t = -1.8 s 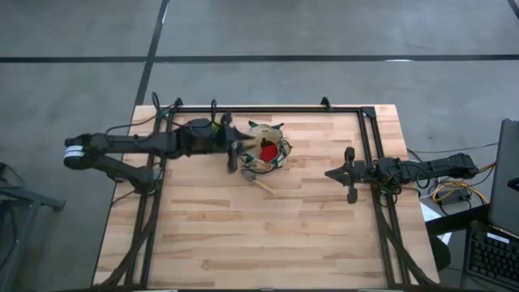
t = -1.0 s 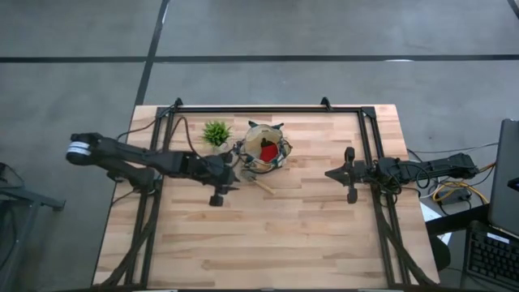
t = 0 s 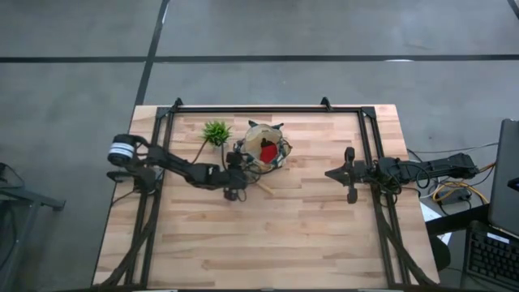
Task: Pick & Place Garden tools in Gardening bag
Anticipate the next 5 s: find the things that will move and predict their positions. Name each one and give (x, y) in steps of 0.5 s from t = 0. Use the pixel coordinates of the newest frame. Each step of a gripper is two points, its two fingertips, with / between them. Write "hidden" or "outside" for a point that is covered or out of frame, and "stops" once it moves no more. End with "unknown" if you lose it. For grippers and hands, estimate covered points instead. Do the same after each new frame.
small trowel with wooden handle: (259, 182) (256, 179) (261, 183) (263, 188) (261, 188) (258, 189) (263, 168) (267, 153) stops
robot's left gripper: (247, 172)/(246, 177) (253, 174)/(252, 178) (253, 181)/(253, 181) (253, 187)/(253, 188) (251, 192)/(251, 192) (253, 198)/(253, 198) (258, 178)/(258, 179) (259, 167)/(259, 167) stops
robot's right gripper: (325, 174)/(325, 174) (325, 174)/(325, 174) (325, 174)/(325, 174) (325, 175)/(325, 174) (325, 174)/(325, 174) (330, 167)/(330, 167) (326, 170)/(326, 170) (302, 159)/(302, 158) (288, 154)/(288, 153) (278, 167)/(278, 167) (272, 177)/(272, 176)

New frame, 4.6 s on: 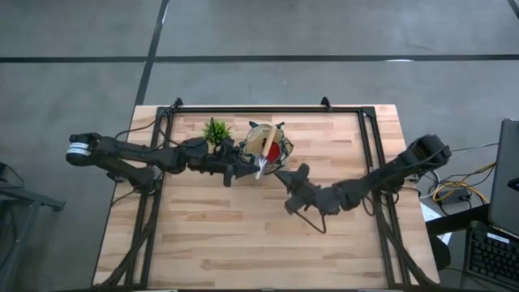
robot's left gripper: (259, 167)/(259, 167) (259, 167)/(259, 167) (259, 167)/(259, 167) (259, 168)/(259, 168) (258, 172)/(258, 173) (258, 174)/(258, 174) (258, 174)/(258, 174) (259, 170)/(258, 173) (254, 162)/(252, 170) (251, 160)/(249, 168) (251, 164)/(249, 173)
robot's right gripper: (276, 171)/(276, 171) (272, 177)/(272, 177) (270, 177)/(270, 175) (267, 177)/(267, 175) (266, 177)/(265, 177) (264, 176)/(264, 176) (263, 174)/(263, 174) (264, 172)/(264, 172) (265, 169)/(265, 169) (265, 165)/(265, 165) (268, 160)/(268, 160)

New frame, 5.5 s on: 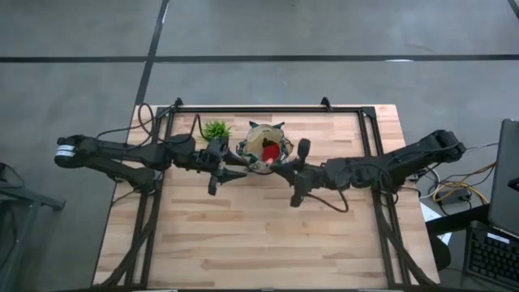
small trowel with wooden handle: (264, 165) (264, 173) (265, 176) (265, 179) (265, 179) (265, 179) (265, 179) (262, 191) (266, 178) (267, 169) (266, 168)
robot's left gripper: (247, 163)/(246, 173) (242, 159)/(240, 170) (242, 159)/(240, 170) (242, 163)/(240, 174) (242, 172)/(240, 181) (242, 172)/(241, 181) (242, 172)/(241, 181) (242, 173)/(240, 182) (242, 171)/(241, 181) (244, 163)/(244, 172) (248, 161)/(248, 169)
robot's right gripper: (271, 168)/(271, 167) (271, 172)/(271, 172) (268, 168)/(268, 167) (265, 176)/(265, 176) (280, 188)/(280, 186) (282, 181)/(283, 173) (279, 182)/(279, 176) (279, 191)/(279, 189) (283, 186)/(283, 183) (288, 172)/(288, 170) (286, 169)/(287, 167)

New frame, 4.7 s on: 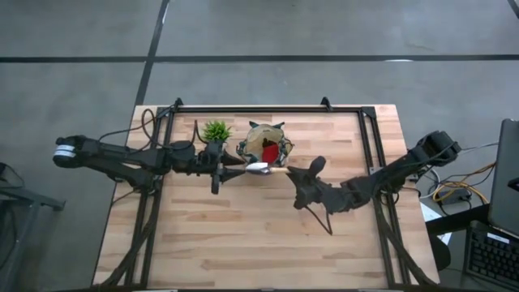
small trowel with wooden handle: (267, 169) (266, 168) (265, 168) (265, 168) (267, 173) (269, 178) (272, 179) (273, 176) (274, 173) (274, 170) (272, 167)
robot's left gripper: (244, 161)/(244, 170) (251, 161)/(251, 169) (255, 166)/(255, 166) (250, 166)/(250, 166) (249, 173)/(249, 173) (255, 178)/(255, 178) (264, 179)/(264, 179) (274, 176)/(274, 176) (278, 175)/(278, 175) (278, 173)/(278, 173) (273, 159)/(274, 166)
robot's right gripper: (287, 172)/(287, 169) (286, 170)/(286, 168) (284, 170)/(285, 167) (283, 179)/(285, 170) (288, 189)/(287, 177) (281, 181)/(280, 170) (280, 179)/(280, 168) (281, 178)/(280, 168) (281, 176)/(281, 168) (282, 172)/(282, 172) (282, 171)/(282, 171)

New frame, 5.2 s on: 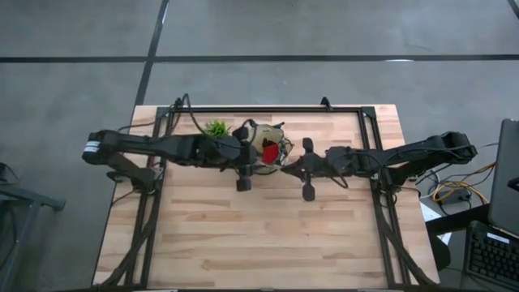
small trowel with wooden handle: (270, 166) (259, 169) (257, 167) (254, 165) (257, 166) (259, 166) hidden hidden hidden hidden hidden
robot's left gripper: (266, 156)/(267, 165) (247, 151)/(249, 161) (239, 153)/(240, 162) (239, 153)/(241, 162) (239, 153)/(241, 162) (239, 153)/(241, 162) (240, 154)/(242, 163) (240, 157)/(241, 166) (232, 167)/(232, 168) (214, 165)/(214, 165) (206, 163)/(206, 164)
robot's right gripper: (281, 170)/(281, 170) (266, 172)/(266, 172) (255, 164)/(255, 164) (255, 164)/(255, 164) (260, 166)/(260, 165) (263, 166)/(263, 165) (271, 167)/(271, 164) (276, 163)/(276, 156) (295, 165)/(295, 164) (314, 160)/(314, 160) (320, 162)/(320, 162)

